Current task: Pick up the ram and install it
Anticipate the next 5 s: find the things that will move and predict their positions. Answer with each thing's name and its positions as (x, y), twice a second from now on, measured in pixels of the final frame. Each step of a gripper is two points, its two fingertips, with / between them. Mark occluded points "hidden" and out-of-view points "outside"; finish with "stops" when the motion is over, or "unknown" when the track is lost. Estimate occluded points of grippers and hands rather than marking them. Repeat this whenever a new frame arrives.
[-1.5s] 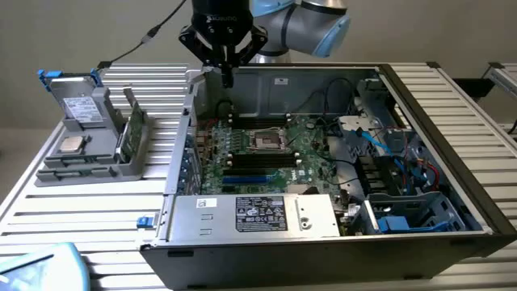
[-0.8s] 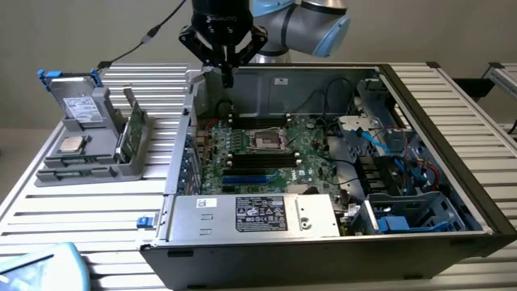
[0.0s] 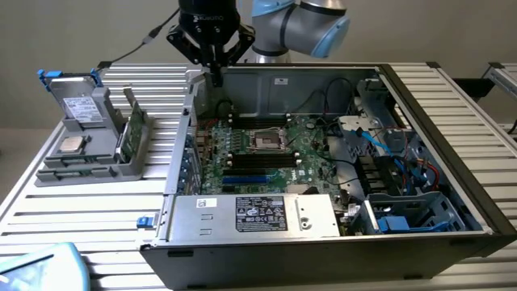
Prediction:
gripper: (217, 82)/(216, 82) (203, 82)/(203, 82) (190, 82)/(190, 82) (177, 82)/(177, 82) (163, 83)/(163, 83) (150, 83)/(150, 83) (137, 84)/(137, 84) (124, 85)/(123, 85) (110, 85)/(110, 85) (97, 86)/(96, 85) (83, 86)/(83, 86)

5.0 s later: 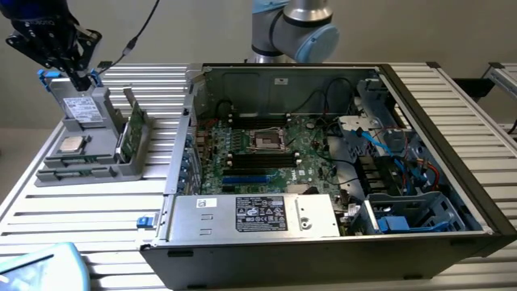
gripper: (83, 86)/(83, 86) (70, 86)/(70, 86) (57, 87)/(56, 87) (48, 87)/(48, 87) stops

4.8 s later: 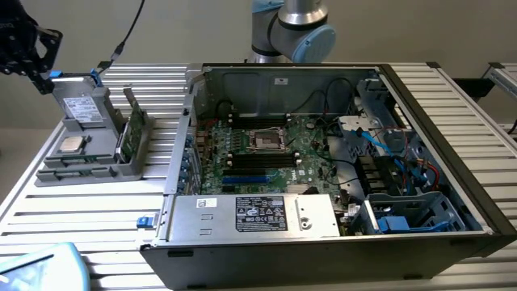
gripper: (49, 89)/(48, 89) (49, 89)/(48, 89) (45, 89)/(44, 89) (40, 89)/(39, 89) (37, 89)/(37, 89) (36, 90)/(35, 90) (35, 91)/(35, 91) (34, 91)/(34, 91) stops

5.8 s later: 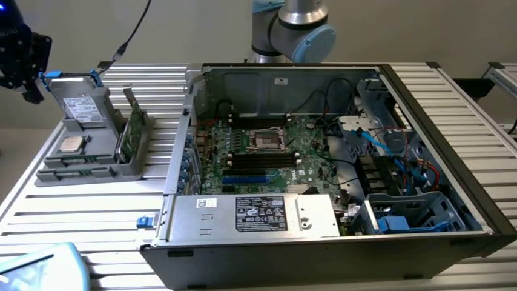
gripper: (36, 99)/(36, 99) (39, 101)/(38, 101) (40, 102)/(40, 103) (41, 104)/(41, 104) (42, 106)/(42, 106) (43, 105)/(41, 107) (46, 104)/(40, 112) (49, 108)/(43, 116) (51, 113)/(46, 120) (54, 117)/(48, 124) (56, 121)/(51, 128)

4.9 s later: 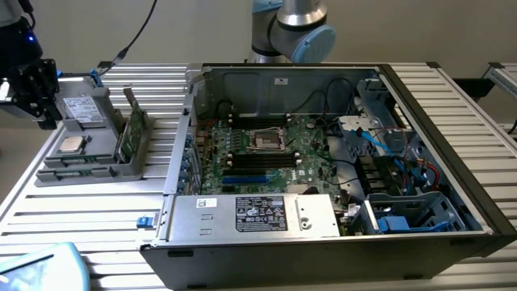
gripper: (55, 120)/(50, 127) (57, 124)/(52, 132) (59, 128)/(54, 136) (62, 132)/(57, 139) (64, 133)/(60, 141) (66, 137)/(61, 145) (67, 142)/(63, 150) (69, 146)/(65, 154) (71, 150)/(67, 158) (73, 153)/(69, 161) (75, 156)/(71, 164)

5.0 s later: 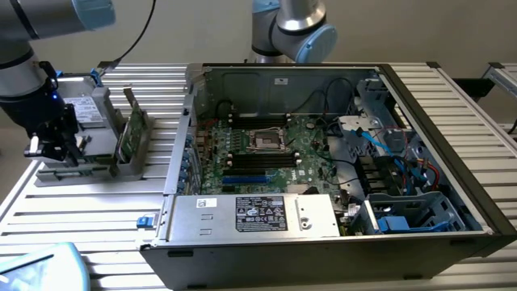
gripper: (75, 156)/(71, 164) (77, 158)/(73, 167) (79, 161)/(75, 169) (81, 163)/(77, 171) (83, 165)/(79, 173) stops

